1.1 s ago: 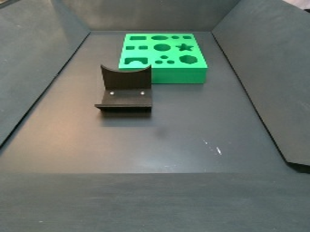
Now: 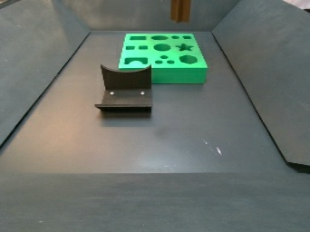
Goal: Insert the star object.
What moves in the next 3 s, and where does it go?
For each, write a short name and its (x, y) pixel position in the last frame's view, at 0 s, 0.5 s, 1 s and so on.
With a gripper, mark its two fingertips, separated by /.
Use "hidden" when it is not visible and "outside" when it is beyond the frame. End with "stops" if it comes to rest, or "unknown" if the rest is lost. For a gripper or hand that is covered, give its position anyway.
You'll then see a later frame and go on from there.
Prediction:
brown star peg: (181, 2) (181, 16) (182, 30) (186, 30) (184, 30) (186, 38) (186, 45)
robot gripper: outside outside (175, 30)/(192, 28) (179, 28)/(196, 27) (177, 30)/(194, 29) (178, 38)/(195, 36) (179, 44)/(195, 43)

